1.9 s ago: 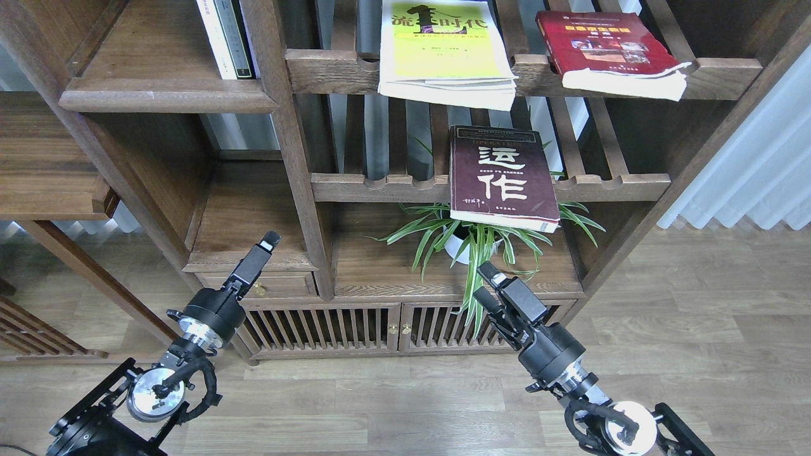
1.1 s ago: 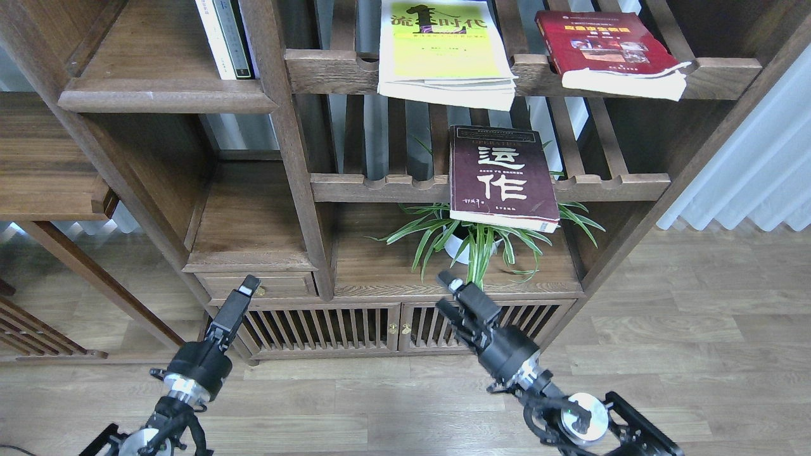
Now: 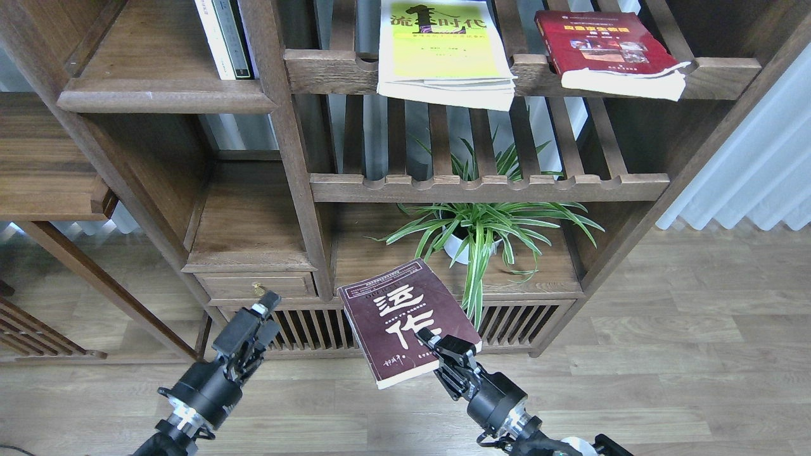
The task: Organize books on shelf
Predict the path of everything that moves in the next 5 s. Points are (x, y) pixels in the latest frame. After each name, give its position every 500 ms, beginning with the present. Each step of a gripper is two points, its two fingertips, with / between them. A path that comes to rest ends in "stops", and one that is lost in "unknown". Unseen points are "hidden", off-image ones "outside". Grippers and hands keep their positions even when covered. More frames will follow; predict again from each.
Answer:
maroon book with white characters: (408, 322) (370, 351) (344, 376) (335, 393) (331, 403) (328, 404) (303, 397) (213, 374) (94, 301) (21, 175) (38, 58)
robot's left gripper: (227, 285)/(278, 309) (243, 356)/(288, 388) (255, 366)/(299, 399) (276, 379)/(318, 413) (291, 388)/(318, 411) (310, 399)/(314, 402) (288, 390)/(290, 392) (205, 363)/(208, 365) (69, 283)/(72, 285) outside outside
robot's right gripper: (461, 247)/(458, 248) (383, 352)/(380, 354) (362, 387)/(360, 390) (354, 406)/(351, 410) (350, 418)/(347, 423) (351, 422)/(347, 428) (370, 412)/outside (389, 381)/(354, 425) (399, 384)/(364, 427) stops

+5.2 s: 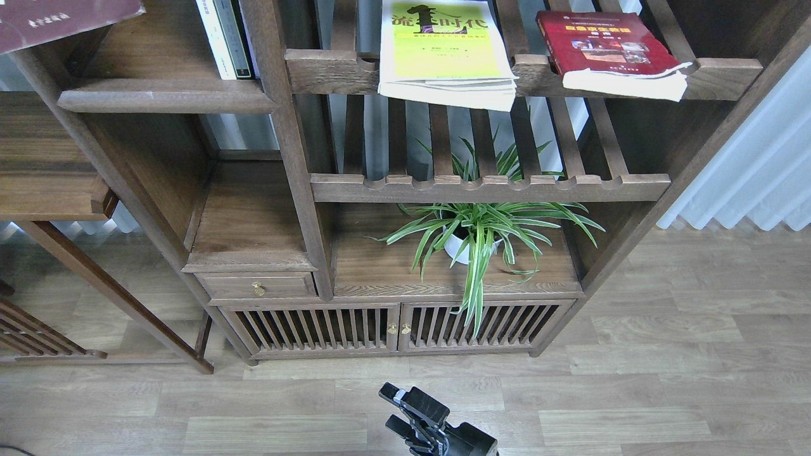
maroon book with white characters: (53, 5) hidden (79, 4) hidden hidden hidden (174, 5) (179, 8) (182, 10) (189, 11) (192, 19)

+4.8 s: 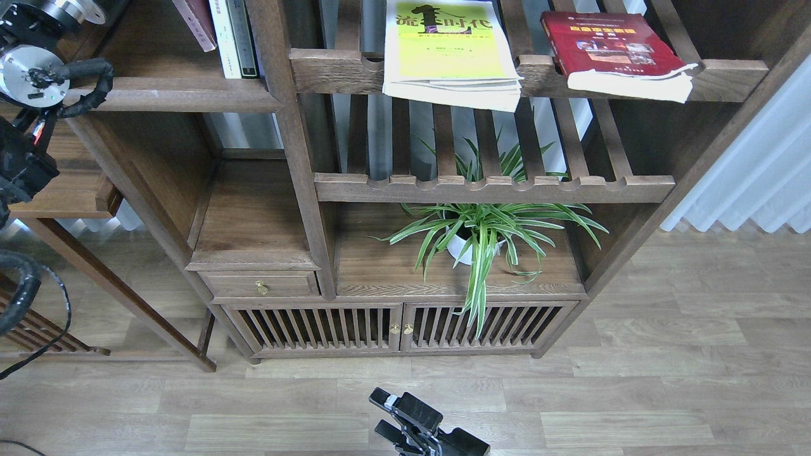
maroon book with white characters: (193, 11) (190, 30) stops
robot's left gripper: outside outside outside outside (62, 42)/(146, 90) (82, 103)/(155, 144) stops
robot's right gripper: (390, 386)/(355, 431) (390, 387)/(356, 431) (390, 388)/(356, 433) (393, 385)/(359, 428) (409, 330)/(371, 365) (500, 222)/(456, 249) (572, 135)/(518, 157) (611, 69)/(548, 94) (625, 55)/(561, 79) (616, 54)/(556, 78) (624, 54)/(569, 74)

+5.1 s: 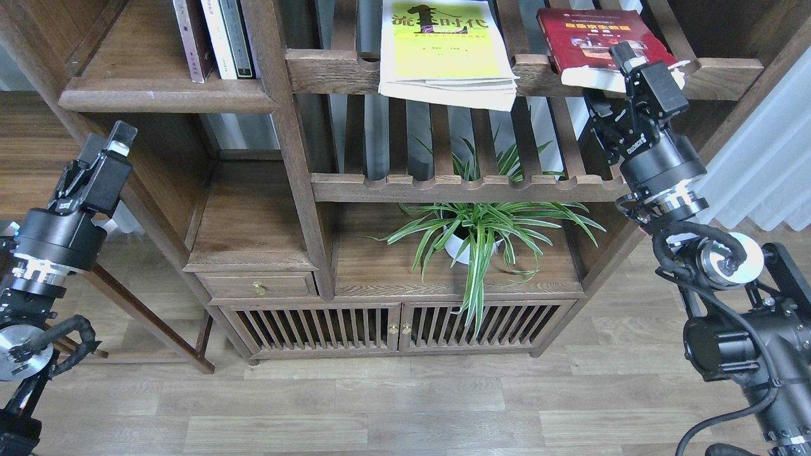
red book with yellow title: (610, 49) (611, 46) (626, 41) (671, 88) (678, 218) (559, 259) (405, 295) (376, 306) (351, 341) (346, 365) (343, 374)
robot's left gripper: (82, 105)/(155, 146) (80, 103)/(154, 144) (81, 104)/(155, 144) (78, 106)/(152, 145) (118, 142)/(185, 178) (187, 250)/(243, 276) (197, 281)/(255, 299) (240, 295)/(296, 313) (265, 309)/(318, 331) (306, 335)/(346, 357) (320, 348)/(339, 359)
robot's right gripper: (625, 54)/(572, 74) (620, 47)/(594, 55) (619, 53)/(615, 55) (695, 122)/(692, 122) (682, 240)/(679, 240) (527, 286)/(524, 287) (422, 314)/(419, 317) (385, 322)/(383, 324) (365, 355)/(363, 358) (354, 388)/(351, 391) (351, 396)/(349, 399)

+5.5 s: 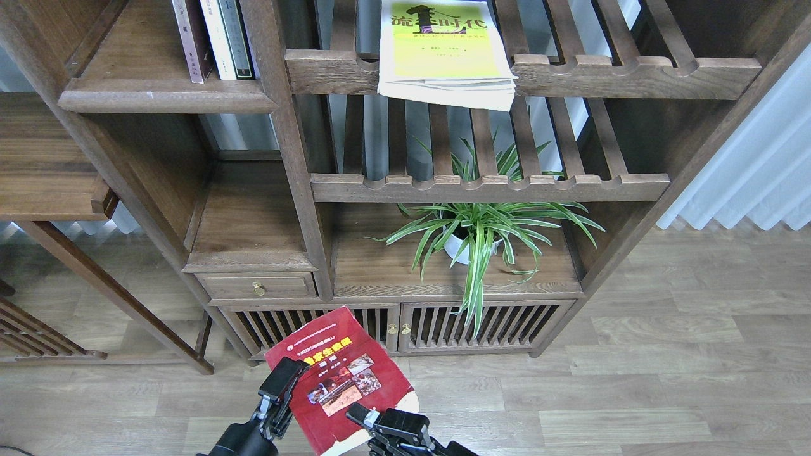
red book with yellow title: (341, 383) (261, 369) (160, 311) (25, 198) (27, 103) (21, 44) (20, 16) (39, 7) (51, 0) (62, 0) hidden
robot's left gripper: (314, 360)/(315, 361) (241, 341)/(243, 342) (139, 279)/(141, 280) outside outside outside outside outside outside outside outside
robot's right gripper: (357, 398)/(337, 426) (386, 380)/(353, 432) (394, 381)/(361, 431) (398, 383)/(366, 432) (398, 384)/(367, 433) (399, 388)/(367, 437) (398, 389)/(367, 438) (398, 389)/(366, 438) (397, 386)/(365, 435) (397, 392)/(365, 440) (396, 394)/(364, 442)

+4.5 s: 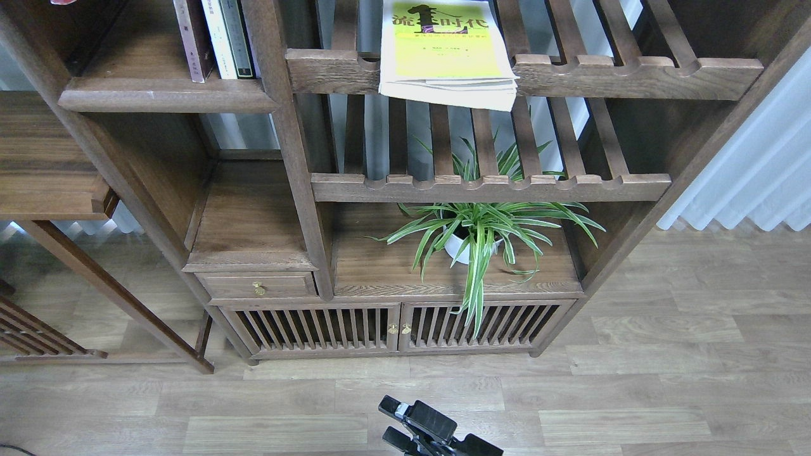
red book with yellow title: (62, 0) hidden hidden hidden hidden (158, 33) stops
robot's left gripper: outside outside outside outside outside outside outside outside outside/(69, 97) outside/(31, 144) outside/(32, 144)
robot's right gripper: (397, 392)/(365, 440) (396, 394)/(364, 442) (393, 396)/(360, 445) (392, 399)/(359, 449) (392, 400)/(359, 450) (390, 408)/outside (398, 387)/(363, 434) (386, 323)/(347, 372) (393, 215)/(345, 260) (417, 129)/(365, 168) (437, 56)/(380, 93)

